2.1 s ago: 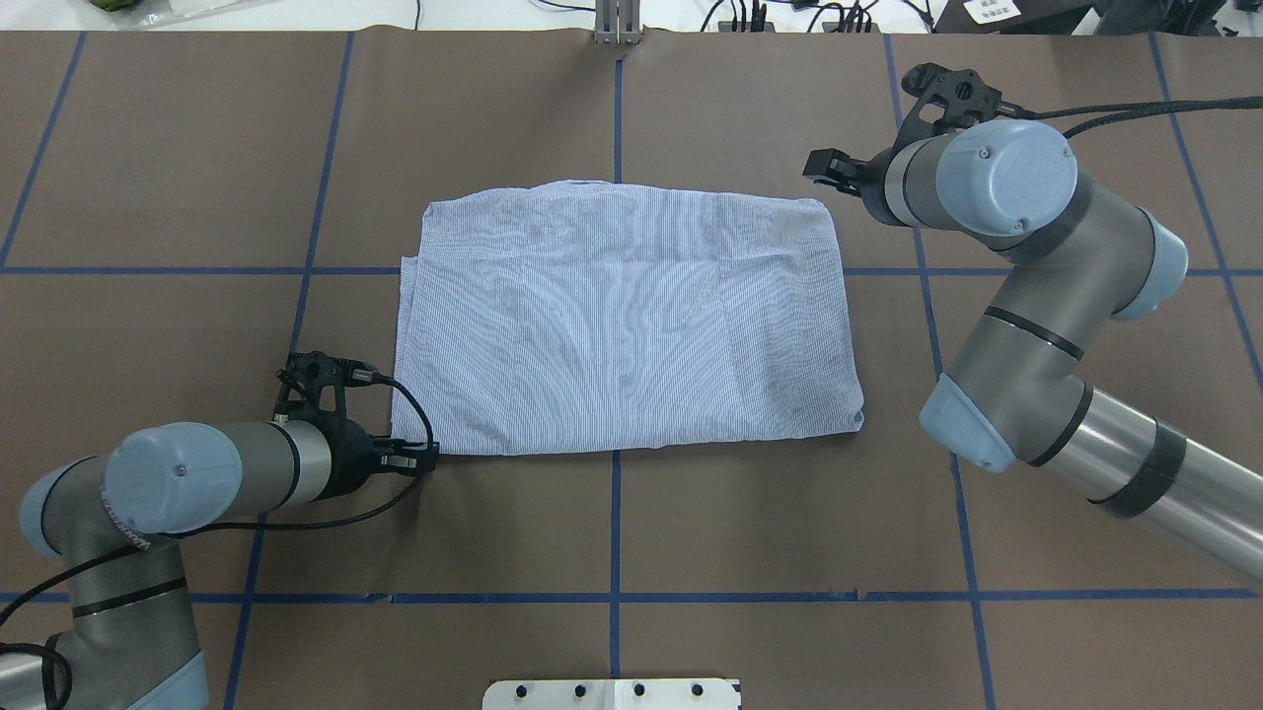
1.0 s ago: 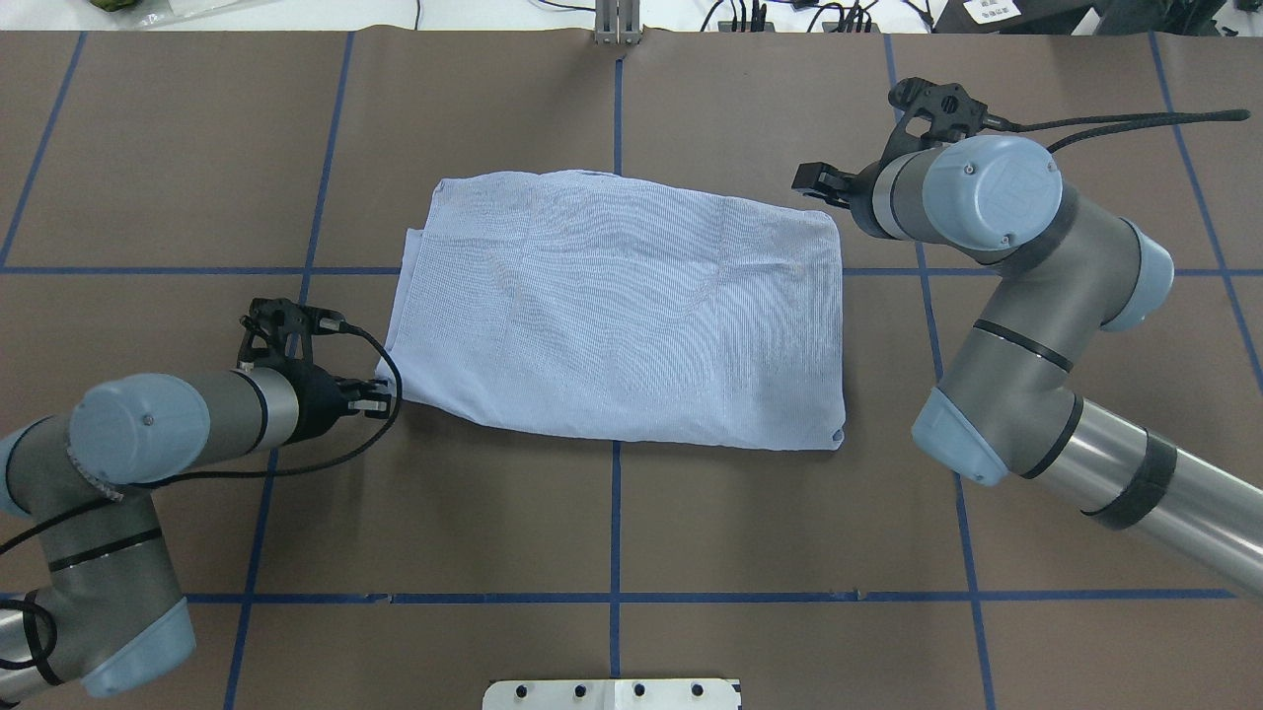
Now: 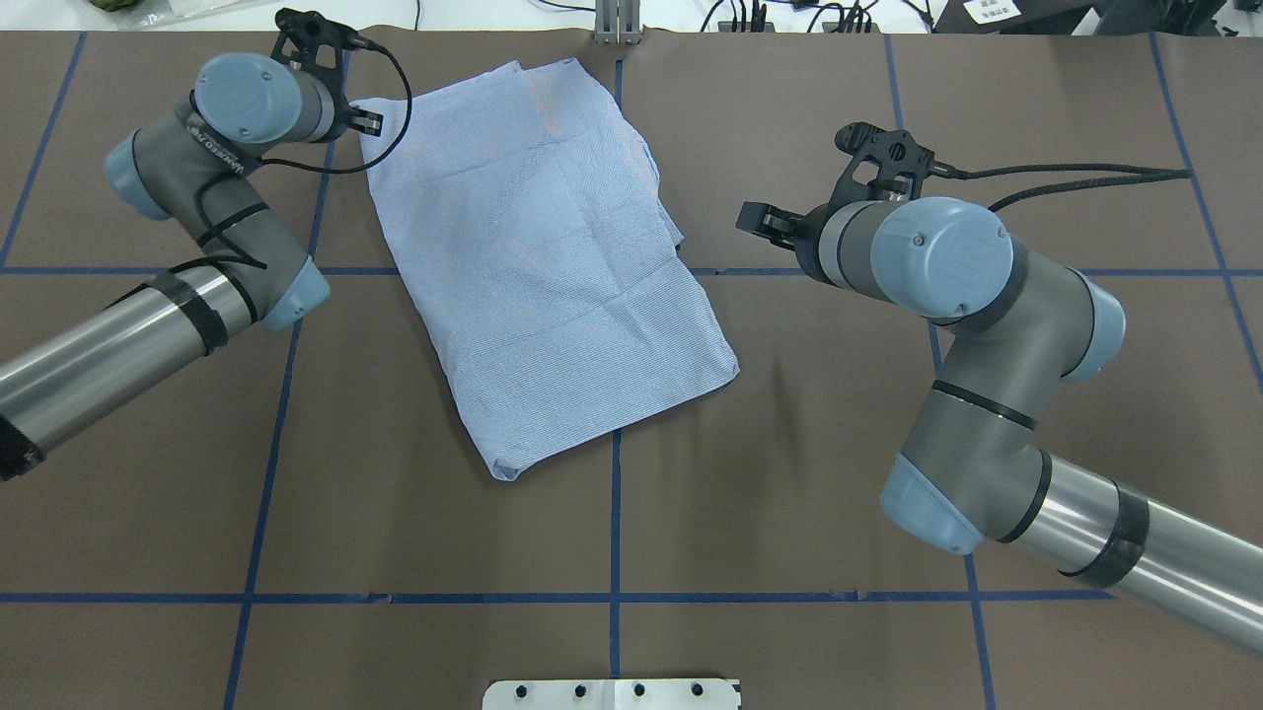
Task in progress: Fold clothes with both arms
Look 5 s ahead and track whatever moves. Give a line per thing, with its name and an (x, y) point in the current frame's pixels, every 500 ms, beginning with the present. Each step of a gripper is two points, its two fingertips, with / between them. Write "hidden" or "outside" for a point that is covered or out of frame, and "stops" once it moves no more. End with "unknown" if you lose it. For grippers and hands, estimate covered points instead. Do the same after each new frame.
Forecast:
robot's left gripper: (354, 117)/(354, 117) (340, 117)/(369, 127) (310, 128)/(372, 147) (303, 139)/(366, 157) (301, 143)/(363, 161) (300, 144)/(363, 162) (301, 144)/(363, 162) (300, 147)/(362, 165) (301, 148)/(363, 165) (356, 242)/(414, 248) (413, 378)/(467, 370)
robot's right gripper: (752, 226)/(821, 252) (694, 267)/(763, 298) (663, 320)/(724, 365) (634, 342)/(689, 388) (637, 345)/(689, 388) (637, 346)/(685, 385) (624, 343)/(666, 378) (631, 352)/(639, 359) (631, 351)/(633, 353) stops

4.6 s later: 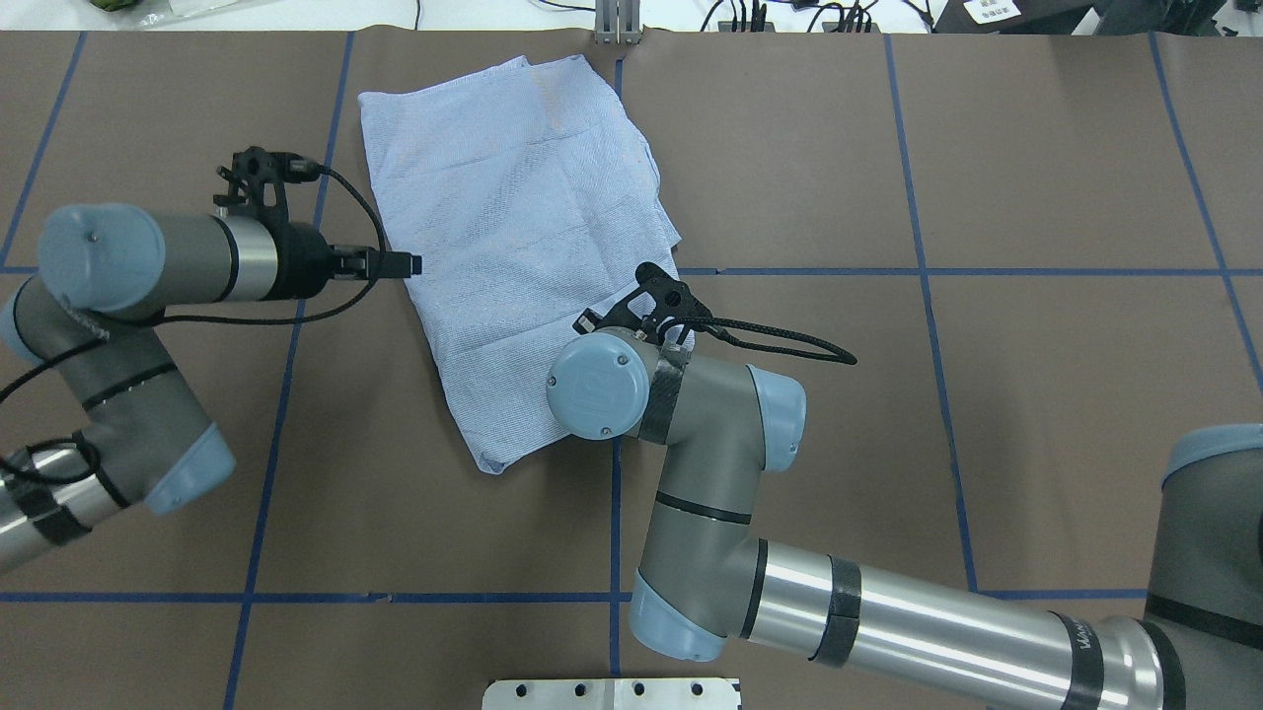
light blue striped shirt: (533, 258) (533, 258) (533, 259) (540, 265) (548, 272) (560, 299) (606, 412) (626, 458) (621, 423) (615, 390) (614, 380)
robot's left gripper: (364, 262)/(422, 266) (416, 387)/(470, 377) (446, 425)/(493, 411) (474, 443)/(517, 430) (503, 434)/(505, 433) (546, 472)/(547, 471) (578, 569)/(579, 569) (537, 600)/(538, 600) (534, 525)/(535, 525) (535, 391)/(536, 391) (511, 319)/(512, 319)
robot's right gripper: (627, 347)/(629, 349) (627, 347)/(630, 349) (628, 346)/(630, 347) (628, 345)/(631, 346) (643, 348)/(645, 350) (678, 397)/(681, 398) (706, 524)/(708, 526) (730, 579)/(733, 581) (705, 487)/(708, 489) (688, 384)/(690, 386) (673, 335)/(676, 337)

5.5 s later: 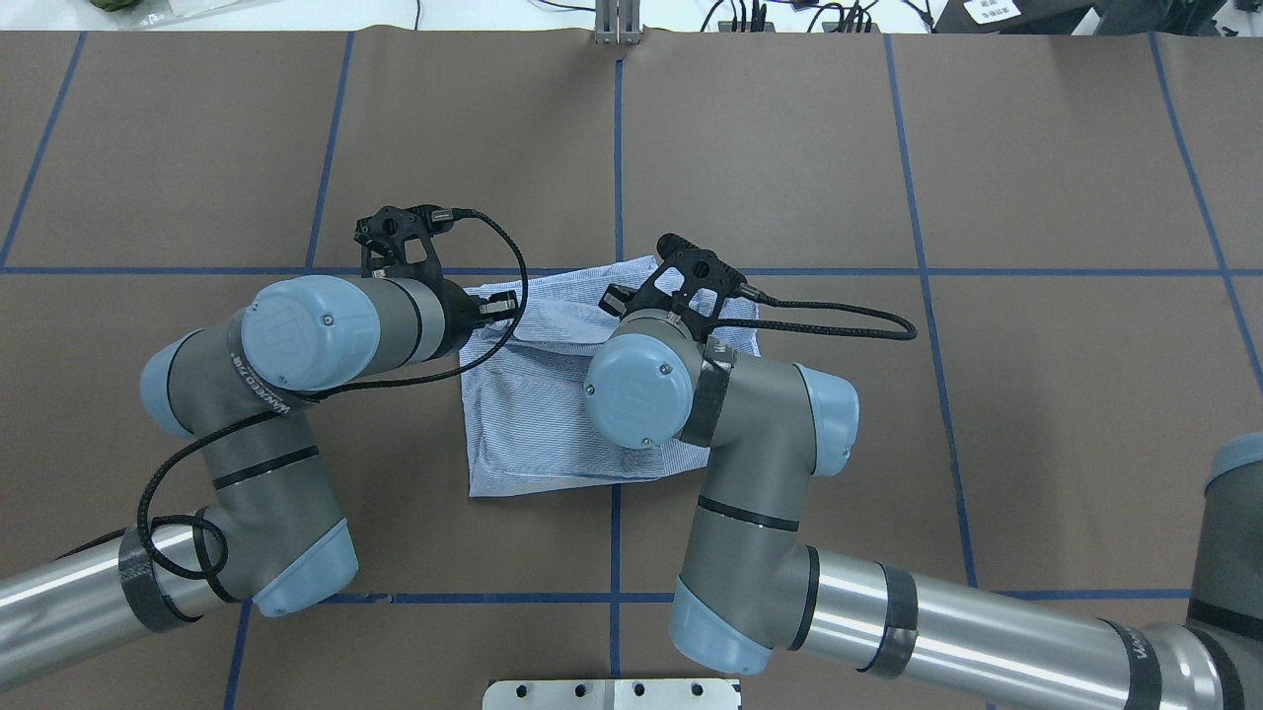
robot's left gripper: (496, 309)/(497, 309) (459, 276)/(497, 274) (376, 213)/(446, 226) (368, 208)/(437, 221) (364, 202)/(434, 216) (349, 202)/(420, 215) (342, 205)/(413, 216) (340, 208)/(411, 219) (338, 210)/(409, 220) (336, 211)/(407, 222) (374, 249)/(445, 250)
robot's right gripper: (658, 307)/(667, 313) (620, 252)/(681, 285) (574, 310)/(647, 336) (569, 366)/(640, 371) (592, 302)/(655, 306) (607, 212)/(667, 216) (586, 209)/(655, 215) (638, 295)/(706, 311) (669, 296)/(708, 309) (718, 224)/(718, 224) (661, 179)/(691, 187)

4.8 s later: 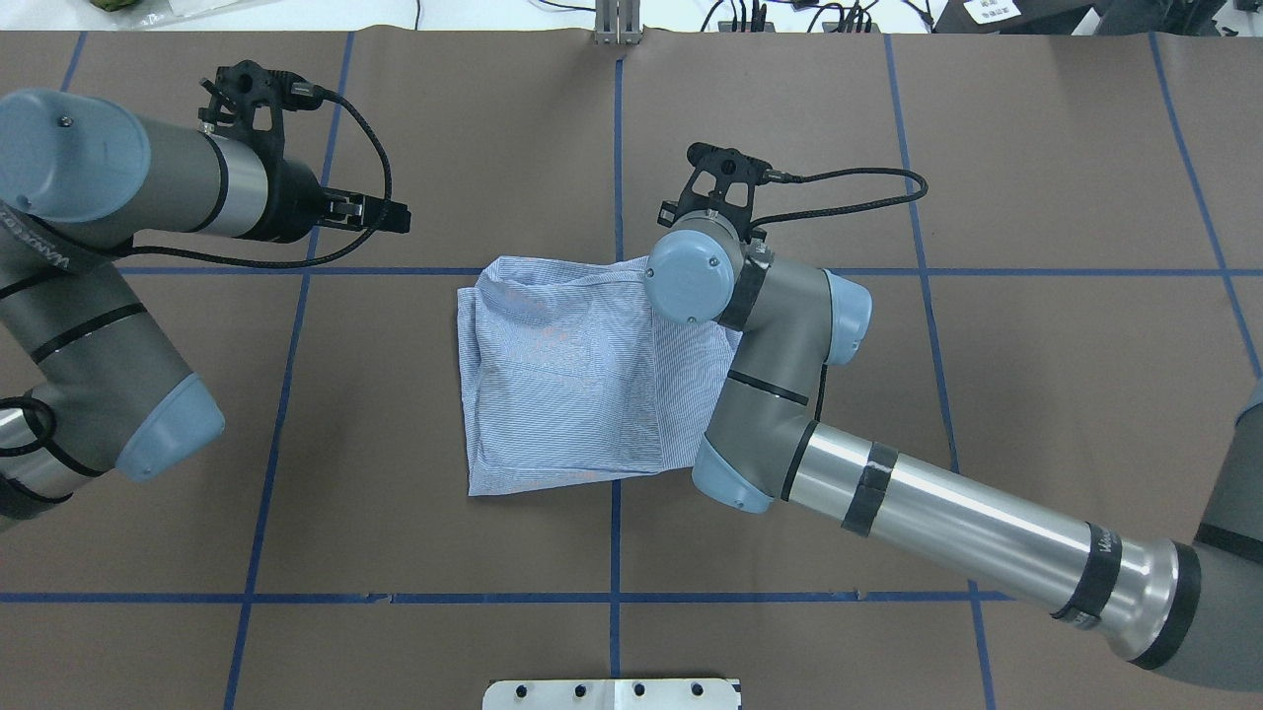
robot's left gripper: (352, 226)/(423, 230) (414, 278)/(484, 278) (465, 283)/(506, 277) (486, 299)/(522, 291) (497, 294)/(523, 287) (500, 294)/(509, 291) (490, 282)/(491, 281) (463, 260)/(465, 260) (422, 258)/(484, 255) (288, 235)/(362, 257) outside/(61, 188)
robot's right gripper: (677, 185)/(684, 187) (669, 171)/(740, 186) (716, 175)/(792, 186) (723, 178)/(799, 189) (723, 179)/(799, 189) (723, 179)/(799, 189) (722, 181)/(798, 191) (718, 187)/(793, 198) (723, 192)/(798, 203) (737, 249)/(822, 263) (911, 206)/(1003, 197)

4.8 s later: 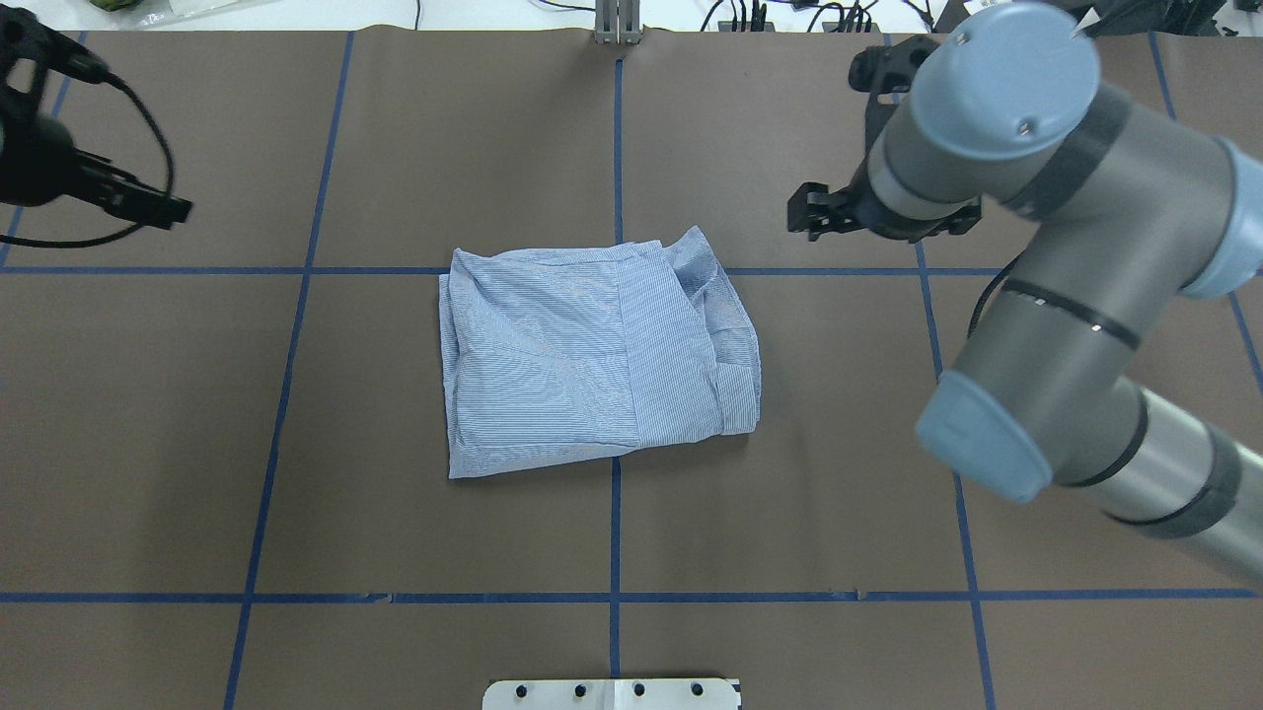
robot's left gripper: (105, 169)/(182, 210) outside outside outside outside stops
robot's right gripper: (817, 233)/(907, 235) (1154, 177)/(1243, 152) outside outside outside outside outside stops

